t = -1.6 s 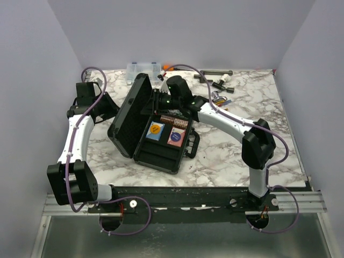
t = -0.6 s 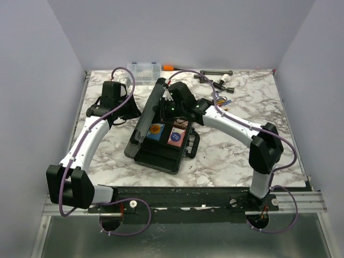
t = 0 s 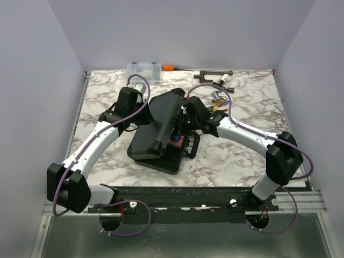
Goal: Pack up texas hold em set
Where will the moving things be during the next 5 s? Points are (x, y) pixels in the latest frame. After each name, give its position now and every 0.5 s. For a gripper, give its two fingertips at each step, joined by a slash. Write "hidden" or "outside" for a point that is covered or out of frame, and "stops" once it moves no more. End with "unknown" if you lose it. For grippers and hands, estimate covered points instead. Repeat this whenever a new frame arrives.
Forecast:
black poker set case: (163, 133) (165, 136) (167, 140) stops
robot's left gripper: (152, 119)/(154, 119) (160, 124)/(162, 124) (167, 134)/(168, 134) (174, 141)/(178, 142) (178, 143)/(181, 144) (181, 146)/(182, 146) stops
robot's right gripper: (172, 134)/(174, 134) (182, 144)/(184, 144) (191, 140)/(193, 140) (198, 137)/(203, 137) (196, 143)/(209, 144) (197, 148)/(204, 148) (198, 151)/(202, 151) (200, 154)/(202, 154) (200, 154)/(201, 154) (199, 153)/(200, 153) (197, 152)/(197, 152)

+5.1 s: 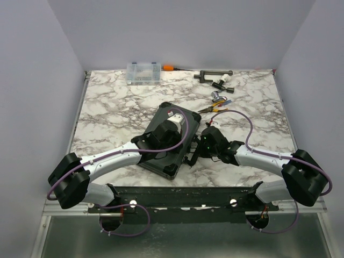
robot's left gripper: (183, 146)/(183, 146) (183, 146)/(183, 146) (183, 147)/(183, 147) (183, 147)/(183, 147) (183, 148)/(183, 148) (187, 150)/(187, 150) (187, 150)/(187, 150) (187, 150)/(187, 150) (187, 150)/(187, 150) (187, 150)/(187, 150) (168, 145)/(177, 148)
robot's right gripper: (197, 152)/(197, 152) (191, 146)/(192, 146) (191, 144)/(191, 144) (189, 144)/(189, 144) (197, 151)/(202, 152) (202, 156)/(203, 156) (202, 153)/(203, 154) (193, 154)/(193, 154) (190, 152)/(191, 152) (192, 146)/(195, 146) (203, 146)/(210, 148)

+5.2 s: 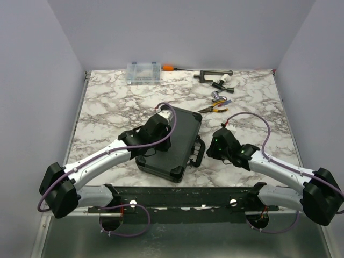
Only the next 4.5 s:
robot's left gripper: (168, 144)/(171, 145) (180, 151)/(180, 151) (186, 150)/(186, 150) (187, 150)/(187, 150) (187, 150)/(187, 150) (187, 149)/(190, 150) (173, 139)/(190, 148) (142, 117)/(163, 125) (125, 123)/(146, 131) (123, 122)/(145, 128)
robot's right gripper: (207, 151)/(212, 152) (205, 154)/(205, 154) (203, 154)/(203, 154) (195, 147)/(195, 147) (192, 149)/(192, 149) (196, 144)/(204, 145) (199, 129)/(216, 129) (206, 115)/(223, 115) (213, 108)/(229, 107) (211, 107)/(228, 106)

